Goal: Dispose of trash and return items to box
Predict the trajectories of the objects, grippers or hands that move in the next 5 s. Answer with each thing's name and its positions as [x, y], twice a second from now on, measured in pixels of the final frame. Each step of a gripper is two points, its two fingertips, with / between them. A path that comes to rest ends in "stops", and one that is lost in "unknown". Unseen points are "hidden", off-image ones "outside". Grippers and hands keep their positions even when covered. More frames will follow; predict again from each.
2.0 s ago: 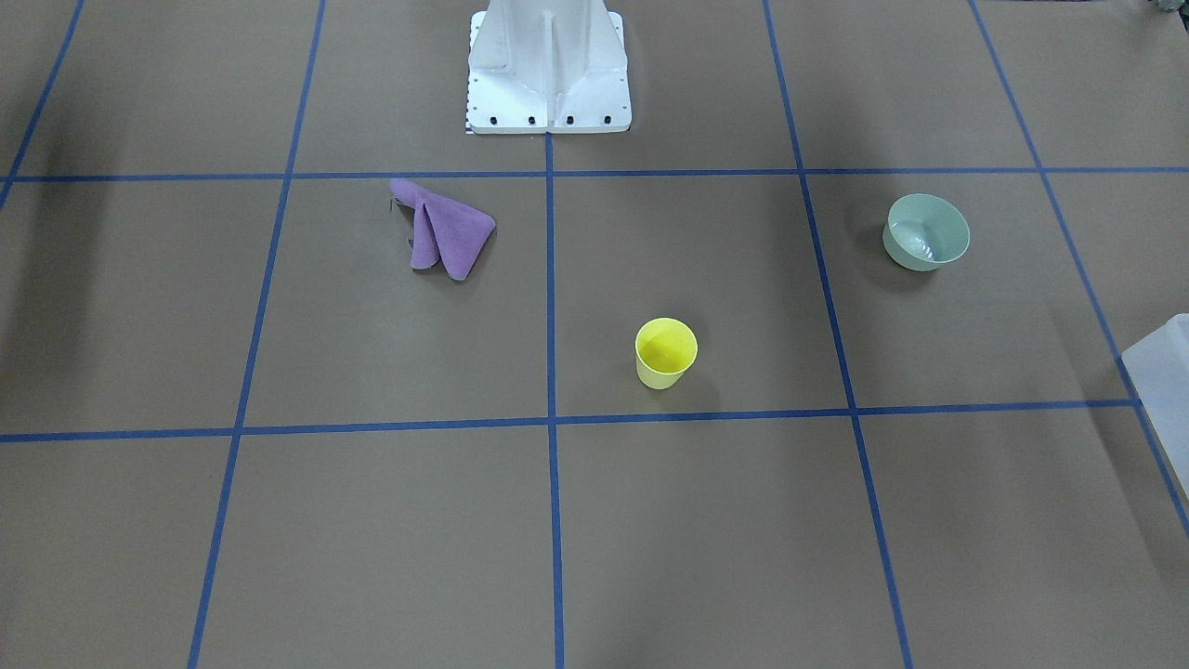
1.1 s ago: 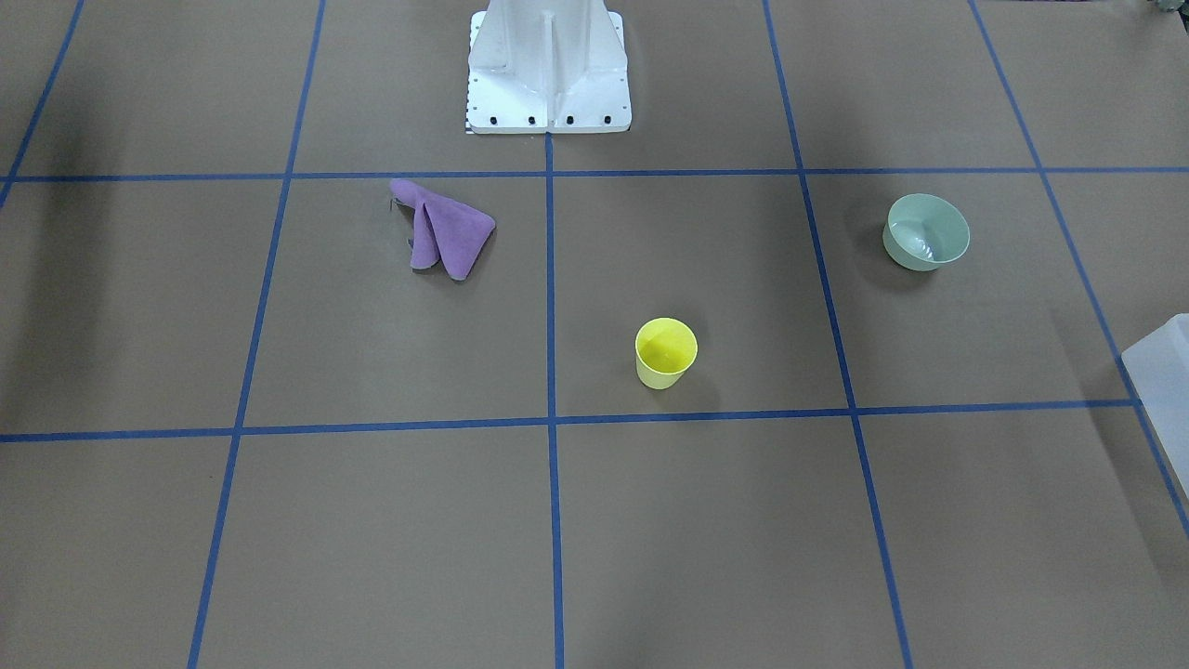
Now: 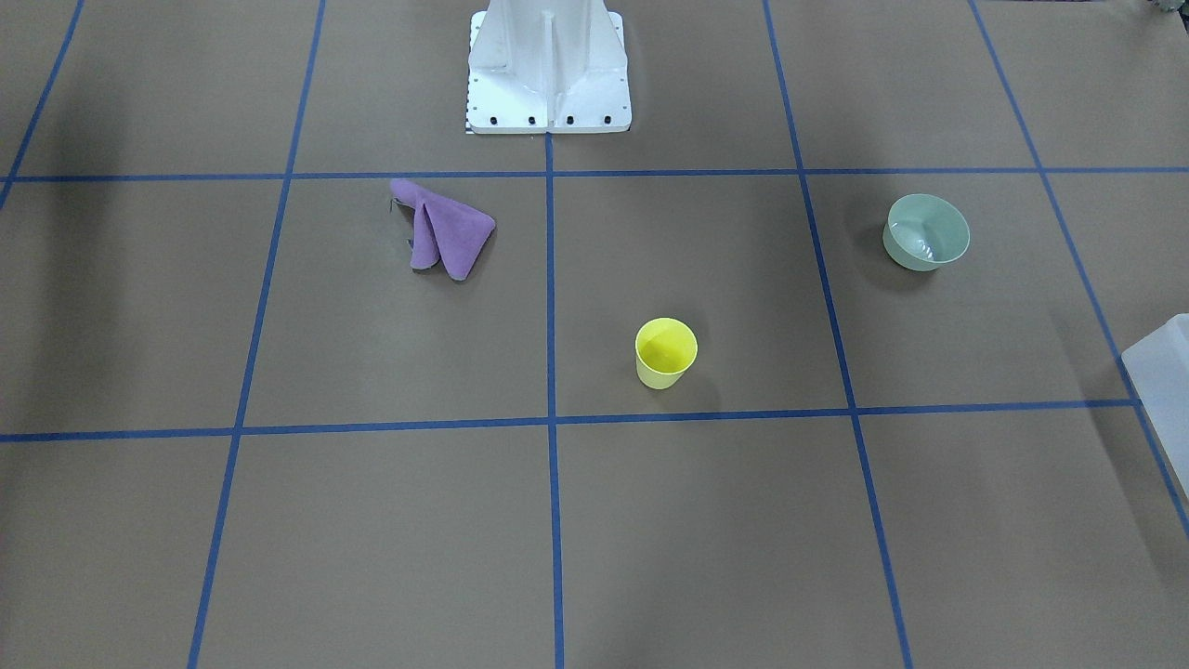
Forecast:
robot's left gripper: outside [1161, 237]/[1090, 221] [1063, 237]/[1000, 221] [1003, 255]/[950, 242] [974, 254]/[949, 247] [955, 244]/[953, 243] [985, 245]/[984, 245] [1080, 291]/[1078, 291] outside outside outside
robot's right gripper: outside outside [30, 267]/outside [33, 267]/outside [34, 267]/outside [36, 269]/outside [38, 270]/outside stops

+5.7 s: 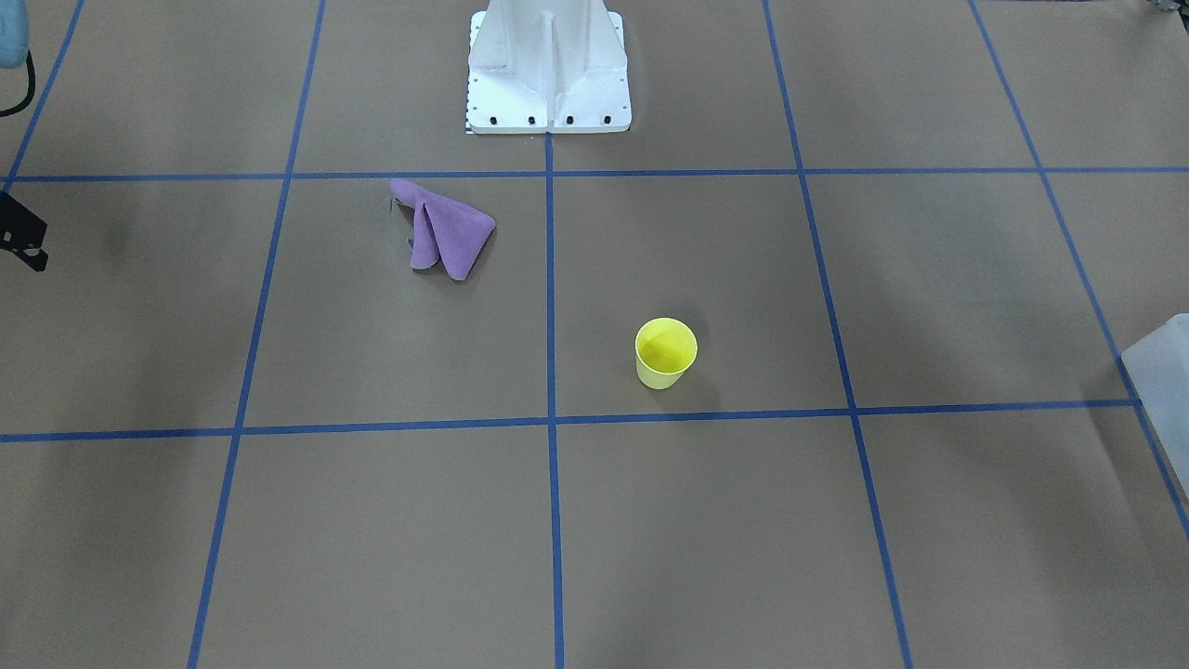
robot's left gripper: outside outside outside/[1142, 398] [921, 334]/[855, 329] [766, 304]/[702, 301] [723, 319]/[661, 318] [713, 344]/[662, 342] [685, 347]/[682, 347] [748, 357]/[746, 357] [998, 383]/[996, 382] outside
robot's right gripper: [43, 276]/outside [45, 278]/outside [53, 280]/outside [68, 282]/outside [132, 288]/[48, 290] [151, 288]/[68, 290] stops

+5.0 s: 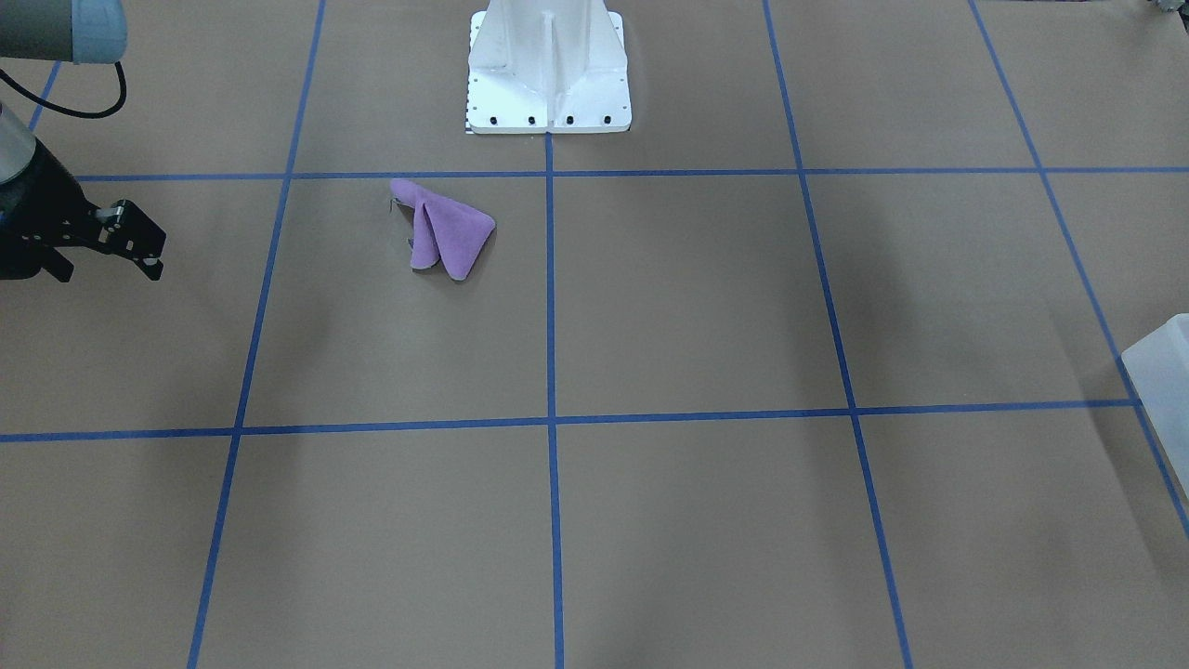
purple cloth: [444, 229] [444, 229] [444, 229] [444, 229] [444, 229] [444, 229] [444, 229] [444, 229] [440, 229] [428, 232] [417, 235]
robot's right gripper: [158, 285]/[75, 287] [160, 286]/[76, 288] [162, 286]/[79, 288] [165, 285]/[81, 287] [179, 275]/[96, 278] [257, 235]/[180, 236] [366, 206]/[296, 204] [417, 206]/[352, 205] [438, 213]/[385, 211] [420, 217]/[412, 216] [413, 215]/[410, 215]

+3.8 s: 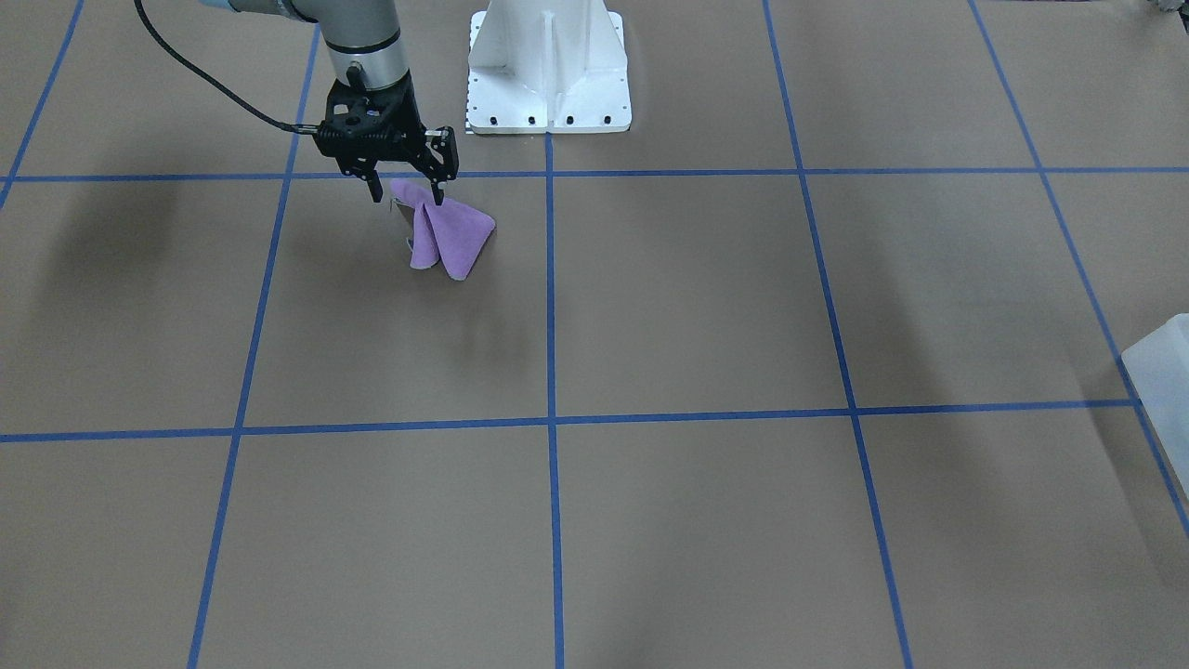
purple cloth: [444, 229] [432, 231] [420, 234] [394, 239] [294, 254] hidden hidden hidden hidden hidden hidden
robot's right gripper: [437, 211]/[379, 209] [428, 216]/[402, 215] [418, 215]/[415, 215] [373, 214]/[370, 214] [273, 230]/[270, 230] [60, 246]/[56, 246] outside outside outside outside outside

